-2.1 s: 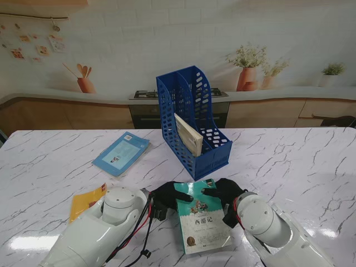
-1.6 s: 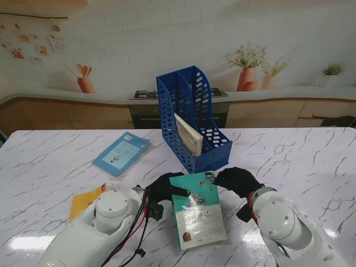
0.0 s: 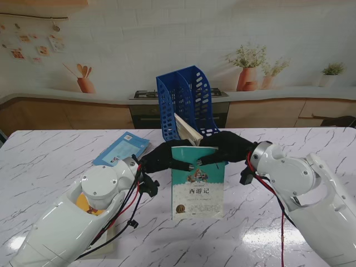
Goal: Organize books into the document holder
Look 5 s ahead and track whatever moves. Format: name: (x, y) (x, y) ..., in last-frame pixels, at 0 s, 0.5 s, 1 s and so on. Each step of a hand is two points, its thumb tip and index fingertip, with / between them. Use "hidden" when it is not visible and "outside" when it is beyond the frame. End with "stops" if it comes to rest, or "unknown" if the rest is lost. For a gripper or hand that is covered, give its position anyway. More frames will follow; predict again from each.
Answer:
teal and white book: (197, 183) (198, 182) (199, 179) (204, 173) (215, 161) (236, 139) (240, 125) (225, 121) (209, 118) (199, 117) (193, 121)
left hand: (193, 167)/(194, 147) (194, 166)/(195, 146) (195, 162)/(196, 143) (193, 155)/(195, 140) (179, 150)/(186, 141) (162, 158)/(166, 150) (153, 163)/(157, 156) (149, 166)/(153, 159) stops
right hand: (197, 162)/(199, 146) (198, 161)/(200, 148) (202, 156)/(205, 147) (207, 149)/(212, 141) (220, 135)/(227, 128) (243, 113)/(252, 107) (247, 100)/(257, 95) (230, 97)/(239, 91) (212, 95)/(220, 89) (200, 94)/(208, 88) (192, 99)/(200, 93)

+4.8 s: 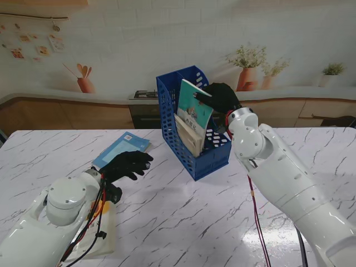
teal and white book: (194, 118) (191, 127) (191, 136) (191, 140) (193, 140) (198, 138) (200, 137) stops
left hand: (150, 165)/(154, 159) (150, 165)/(154, 159) (149, 165)/(153, 159) (149, 165)/(153, 159) (149, 166)/(153, 160) (149, 166)/(153, 160) (147, 165)/(151, 159) (132, 164)/(135, 156) (117, 180)/(118, 171) (108, 191)/(108, 184) (109, 202)/(106, 204)
right hand: (194, 95)/(202, 89) (189, 107)/(196, 100) (187, 119)/(195, 113) (187, 123)/(195, 116) (187, 121)/(196, 115) (194, 117)/(200, 110) (207, 126)/(211, 117) (214, 144)/(217, 136) (216, 159)/(221, 150) (220, 164)/(224, 157) (221, 165)/(225, 158)

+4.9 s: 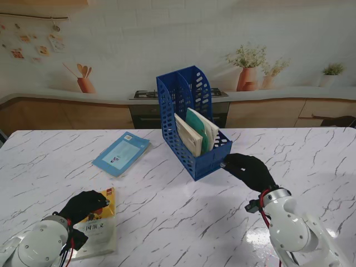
yellow and white book: (92, 224) (97, 232) (97, 232) (98, 232) (100, 233) (110, 237) (115, 238) stops
left hand: (108, 202)/(106, 202) (112, 203)/(108, 210) (120, 198)/(119, 197) (102, 205)/(100, 201) (92, 217)/(89, 212) (105, 217)/(103, 212) (113, 213)/(107, 217) (120, 221)/(114, 229) (126, 218)/(121, 228) (133, 208)/(130, 215) (138, 200)/(137, 206)

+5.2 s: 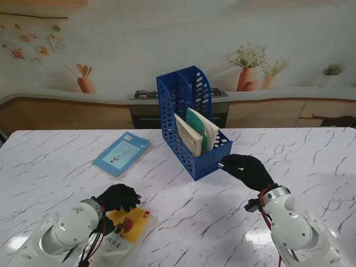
yellow and white book: (115, 239) (115, 239) (115, 239) (118, 237) (129, 228) (138, 222) (159, 213) (164, 211) (168, 210) (179, 215) (190, 221)
left hand: (140, 197)/(139, 203) (119, 206)/(114, 217) (101, 217)/(93, 233) (98, 238)/(93, 254) (114, 229)/(109, 245) (127, 221)/(119, 238) (148, 213)/(142, 224) (143, 196)/(138, 202) (151, 187)/(148, 194) (169, 192)/(167, 202) (177, 200)/(175, 211)
right hand: (219, 165)/(222, 159) (219, 165)/(222, 159) (219, 165)/(222, 159) (219, 163)/(222, 157) (217, 163)/(221, 157) (214, 167)/(218, 161) (211, 173)/(214, 167) (200, 185)/(203, 181) (190, 193)/(192, 189) (189, 199)/(192, 191) (201, 207)/(205, 199)

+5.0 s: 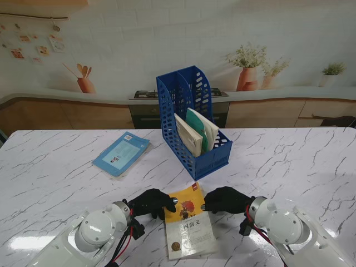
yellow and white book: (190, 221) (200, 222) (206, 221) (206, 221) (206, 221) (206, 221) (206, 221) (205, 221) (204, 221) (205, 222) (207, 223)
left hand: (177, 200)/(175, 211) (186, 199)/(185, 211) (190, 198)/(188, 210) (182, 196)/(181, 199) (175, 194)/(175, 188) (176, 191)/(172, 195) (181, 190)/(177, 198) (181, 189)/(178, 199) (181, 188)/(179, 199) (181, 188)/(181, 203) (184, 191)/(185, 201)
right hand: (201, 207)/(205, 199) (212, 208)/(216, 199) (216, 204)/(221, 196) (220, 198)/(227, 195) (223, 191)/(232, 194) (218, 193)/(229, 200) (211, 192)/(223, 200) (209, 193)/(221, 200) stops

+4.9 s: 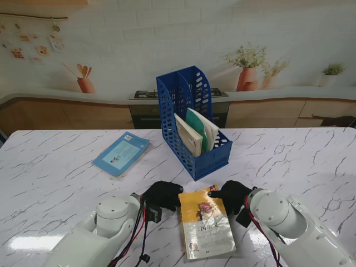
yellow and white book: (206, 222) (207, 226) (209, 231) (210, 231) (207, 224) (207, 218) (209, 213) (209, 211) (207, 212) (207, 210) (207, 204)
left hand: (182, 190)/(184, 202) (188, 195)/(190, 196) (192, 202)/(193, 196) (191, 204)/(192, 196) (191, 197)/(193, 187) (193, 187)/(196, 177) (198, 182)/(201, 172) (201, 180)/(204, 169) (203, 180)/(207, 168) (204, 176)/(208, 164) (203, 166)/(208, 158)
right hand: (208, 194)/(220, 200) (206, 195)/(218, 201) (204, 196)/(217, 201) (207, 194)/(218, 200) (208, 188)/(215, 185) (210, 179)/(211, 171) (208, 181)/(205, 170) (209, 186)/(206, 171) (212, 190)/(209, 173) (212, 188)/(209, 172) (213, 184)/(212, 169)

